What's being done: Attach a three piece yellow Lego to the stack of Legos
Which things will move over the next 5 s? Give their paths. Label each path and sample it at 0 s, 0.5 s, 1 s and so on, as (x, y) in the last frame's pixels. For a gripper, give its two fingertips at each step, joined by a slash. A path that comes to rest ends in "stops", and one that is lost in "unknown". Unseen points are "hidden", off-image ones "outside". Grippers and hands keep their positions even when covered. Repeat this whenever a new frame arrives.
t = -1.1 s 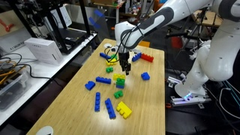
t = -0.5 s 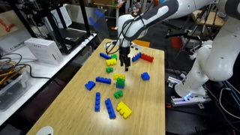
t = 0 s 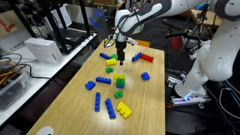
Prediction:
gripper: (119, 60)/(122, 65) (112, 59)/(113, 65) (111, 66)/(110, 72) (113, 71)/(111, 77) (114, 72)/(112, 79) (115, 73)/(113, 80) (115, 77)/(115, 80) (115, 77)/(114, 80) (111, 76)/(111, 80) (112, 76)/(111, 80) (113, 73)/(112, 82)

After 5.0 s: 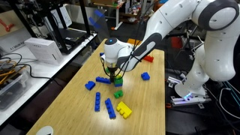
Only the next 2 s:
gripper: (113, 73)/(112, 82) (112, 71)/(112, 80) (115, 65)/(115, 73) (124, 57)/(126, 63) (133, 54)/(137, 60)

